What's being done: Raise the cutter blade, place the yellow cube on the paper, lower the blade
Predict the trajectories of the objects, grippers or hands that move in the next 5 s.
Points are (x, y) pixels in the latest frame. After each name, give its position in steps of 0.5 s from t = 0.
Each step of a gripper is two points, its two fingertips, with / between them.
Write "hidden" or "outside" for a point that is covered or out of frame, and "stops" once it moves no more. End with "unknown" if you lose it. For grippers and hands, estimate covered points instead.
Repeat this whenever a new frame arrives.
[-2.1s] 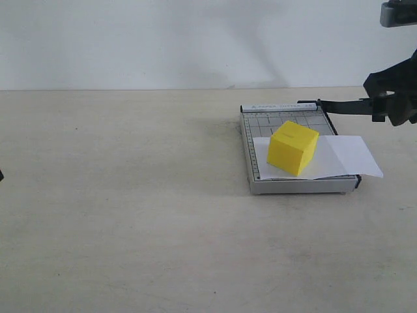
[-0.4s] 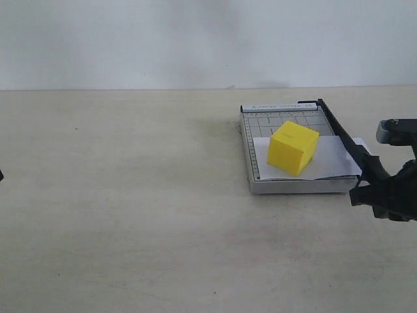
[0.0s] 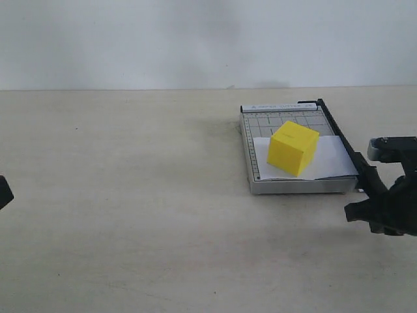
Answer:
right gripper: (377, 230)/(394, 233) (377, 245)/(393, 246) outside outside outside outside outside outside outside outside outside

